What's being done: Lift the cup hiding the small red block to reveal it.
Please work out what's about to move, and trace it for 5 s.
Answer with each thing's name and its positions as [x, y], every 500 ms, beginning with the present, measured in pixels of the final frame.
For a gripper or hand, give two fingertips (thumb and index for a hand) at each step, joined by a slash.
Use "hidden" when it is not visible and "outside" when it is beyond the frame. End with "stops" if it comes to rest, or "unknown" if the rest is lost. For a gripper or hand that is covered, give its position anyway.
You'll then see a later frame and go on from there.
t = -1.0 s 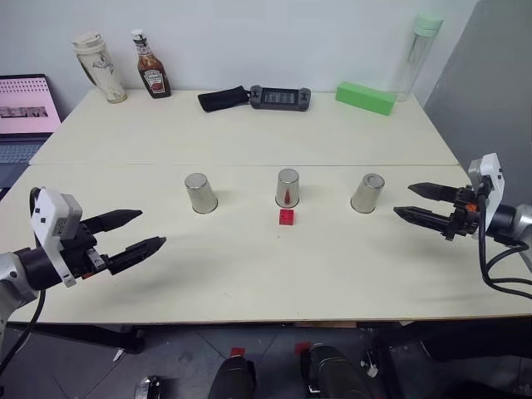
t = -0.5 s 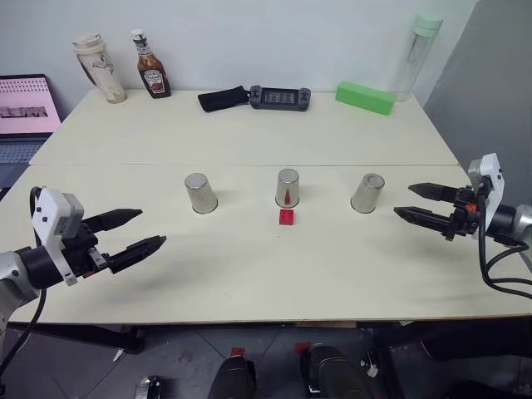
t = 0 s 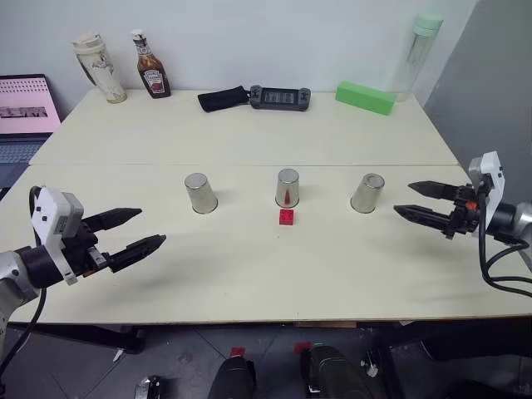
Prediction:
steel cup: [288, 188] [288, 188] [288, 188] [288, 188] [276, 188] [247, 187] [219, 187] [204, 193] [206, 191] stops
steel cup: [201, 193] [201, 193] [201, 193] [201, 193] [214, 193] [245, 193] [277, 194] [290, 190] stops
left gripper: [142, 210]/[166, 237] [145, 210]/[168, 237] [146, 211]/[170, 237] [146, 211]/[170, 238] [145, 212]/[169, 239] [145, 213]/[169, 239] [144, 213]/[168, 239] [137, 213]/[164, 237] [143, 198]/[175, 216] [173, 178]/[206, 188] [192, 174]/[223, 185]
right gripper: [407, 185]/[393, 207] [408, 184]/[393, 205] [408, 183]/[392, 205] [406, 184]/[390, 207] [405, 184]/[390, 206] [405, 184]/[389, 206] [404, 184]/[388, 206] [398, 182]/[383, 206] [356, 175]/[340, 201] [300, 165]/[282, 191] [294, 164]/[275, 191]
hand on the left: outside outside outside outside [303, 174]/[264, 158] [267, 182]/[233, 172] [230, 190]/[202, 186] [309, 170]/[285, 167] [447, 130]/[433, 123] outside outside

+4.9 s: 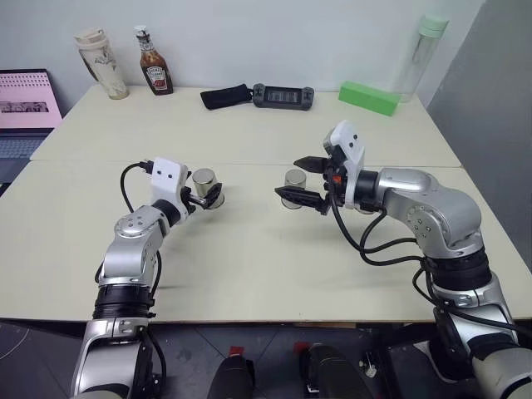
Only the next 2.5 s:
steel cup: [208, 189] [208, 185] [191, 176] [153, 187] [157, 193] [164, 196]
left gripper: [190, 172]/[222, 183] [195, 177]/[223, 188] [175, 172]/[203, 176] [132, 183]/[164, 187] [116, 184]/[151, 194] [123, 185]/[155, 210]
right gripper: [293, 163]/[274, 190] [294, 168]/[275, 195] [290, 173]/[272, 200] [284, 184]/[266, 211] [286, 184]/[269, 212] [289, 185]/[273, 213]

